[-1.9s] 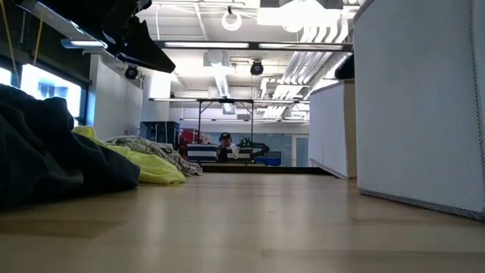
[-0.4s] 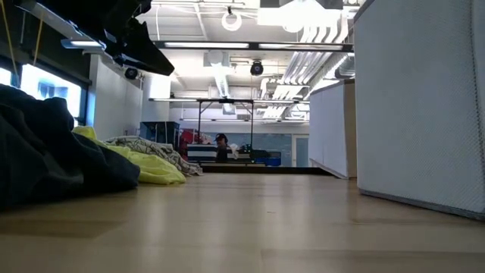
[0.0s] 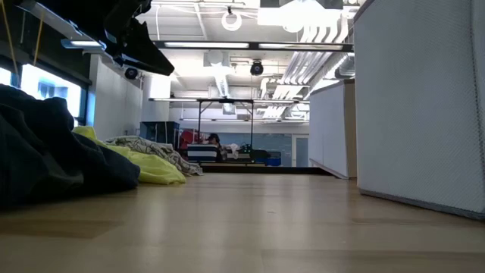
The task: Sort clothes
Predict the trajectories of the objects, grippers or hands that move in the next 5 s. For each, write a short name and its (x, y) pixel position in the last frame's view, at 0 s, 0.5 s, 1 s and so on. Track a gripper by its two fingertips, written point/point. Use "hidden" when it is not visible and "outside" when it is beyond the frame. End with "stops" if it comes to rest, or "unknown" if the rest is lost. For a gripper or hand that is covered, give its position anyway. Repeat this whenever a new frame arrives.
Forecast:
grey patterned garment: (153, 155) (153, 155) (153, 155) (153, 155) (153, 155) (153, 155) (156, 154) (176, 129) (218, 57) (226, 67) (251, 74)
robot's left gripper: (171, 72)/(173, 69) (171, 72)/(173, 70) (171, 71)/(172, 70) (176, 65)/(177, 64) (178, 60)/(180, 58) (171, 90)/(175, 90) (147, 161)/(151, 163) (194, 109)/(194, 109) outside outside outside
robot's right gripper: outside outside outside outside outside outside outside outside outside/(269, 3) outside (240, 20)/(246, 29)

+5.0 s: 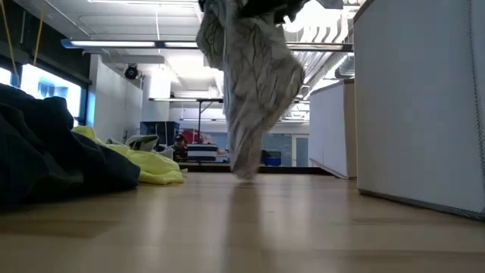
grey patterned garment: (251, 74) (240, 59) (311, 60) hidden hidden hidden hidden hidden hidden hidden hidden
robot's left gripper: outside outside (216, 31)/(217, 27) (217, 29)/(217, 24) (213, 34)/(213, 30) (213, 34)/(213, 30) (210, 38)/(210, 33) (208, 40)/(208, 35) (193, 57)/(192, 54) (148, 100)/(150, 101) (79, 165)/(84, 169)
robot's right gripper: (240, 20)/(246, 29) (238, 31)/(240, 32) (339, 16)/(342, 15) (385, 98)/(388, 97) (409, 112)/(416, 104) (382, 70)/(399, 67) (364, 128)/(368, 128) (361, 92)/(366, 92) (356, 38)/(364, 48) outside outside

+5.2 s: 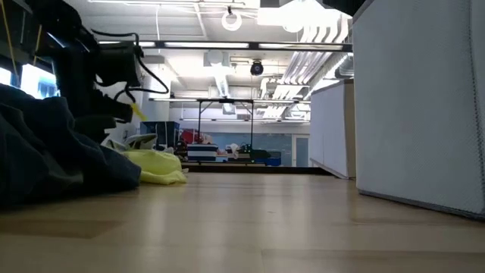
yellow garment: (135, 163) (167, 127) (211, 91) (208, 87) (195, 87) (182, 87) (310, 51) (340, 55) (346, 69) hidden hidden
dark navy garment: (53, 150) (68, 152) (74, 154) stops
small white garment: (148, 160) hidden (198, 166) stops
grey socks: (142, 147) hidden (220, 162) stops
robot's left gripper: (84, 177)/(86, 178) (180, 75)/(180, 75) outside outside outside outside (184, 27)/(185, 25) (181, 33)/(181, 32) (180, 32)/(180, 31) (176, 35)/(176, 33) (168, 50)/(168, 49)
robot's right gripper: outside/(322, 3) outside outside (232, 16)/(240, 30) (178, 29)/(179, 33) outside outside outside (366, 57)/(366, 56) (371, 112)/(371, 112) (367, 106)/(373, 105)

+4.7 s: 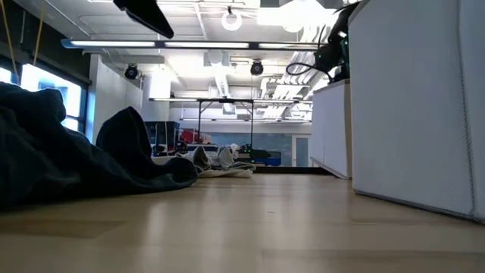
small white garment: (199, 167) (199, 167) (199, 167) (199, 167) (199, 167) (199, 167) (199, 167) (196, 143) (192, 120) (239, 35) (236, 21)
grey socks: (217, 160) (217, 160) (217, 160) (217, 160) (217, 160) (217, 160) (217, 160) (222, 153) (226, 146) (221, 167) (221, 167)
white mesh fabric bin: (421, 105) (421, 105) (421, 105) (420, 105) (420, 105) (420, 105) (420, 105) (410, 108) (400, 111) stops
robot's left gripper: (173, 37)/(172, 36) (170, 49)/(169, 48) (174, 46)/(174, 45) (173, 47)/(173, 46) (174, 69)/(175, 68) (167, 112)/(170, 113) (157, 159)/(165, 160) (161, 173)/(161, 173) (188, 81)/(188, 81) outside outside
robot's right gripper: (365, 117)/(366, 117) (374, 91)/(385, 90) (352, 83)/(362, 83) (366, 118)/(367, 118) (364, 66)/(375, 67) outside (351, 23)/(353, 25) (377, 68)/(375, 65) (322, 51)/(320, 53) (271, 4)/(278, 7) outside

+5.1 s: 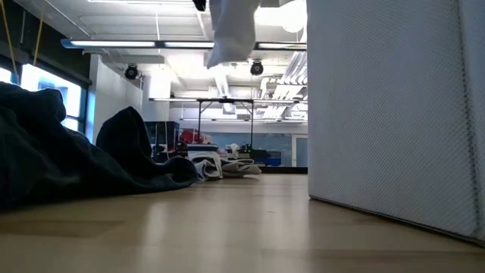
small white garment: (233, 21) (296, 7) hidden hidden hidden hidden hidden hidden hidden hidden hidden
grey socks: (221, 167) (221, 167) (221, 167) (221, 167) (221, 167) (221, 167) (221, 167) (221, 167) (222, 168) (223, 168) (227, 135)
robot's left gripper: outside (218, 26)/(219, 19) (213, 35)/(214, 28) (210, 40)/(210, 33) (207, 45)/(207, 38) (207, 44)/(208, 37) (209, 52)/(210, 45) (212, 69)/(213, 64) (214, 94)/(215, 90) (211, 160)/(216, 163) (220, 156)/(221, 156)
robot's right gripper: outside outside (368, 57)/(368, 57) (385, 116)/(386, 116) (392, 124)/(400, 120) (373, 73)/(386, 71) (356, 71)/(368, 69) (369, 119)/(381, 116) (359, 54)/(371, 56) (316, 24)/(319, 37) (292, 43)/(293, 53)

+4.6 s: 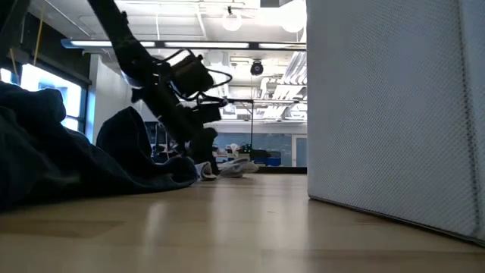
grey socks: (223, 168) (228, 127) (234, 86) (233, 66) hidden hidden hidden hidden hidden hidden hidden
robot's left gripper: (210, 172)/(215, 174) (228, 134)/(228, 134) (241, 52)/(241, 52) (245, 38)/(245, 36) (220, 59)/(221, 53) (216, 68)/(216, 62) (212, 73)/(213, 68) (211, 74)/(212, 69) (212, 57)/(208, 51) (215, 42)/(209, 35) (215, 43)/(209, 36)
robot's right gripper: (310, 12)/(311, 28) (287, 58)/(289, 65) (251, 62)/(253, 67) (241, 58)/(242, 58) (332, 11)/(332, 11) (379, 75)/(379, 75) (389, 120)/(391, 119) (390, 100)/(399, 95) (386, 35)/(386, 42) (390, 34)/(375, 45) (428, 71)/(427, 71)

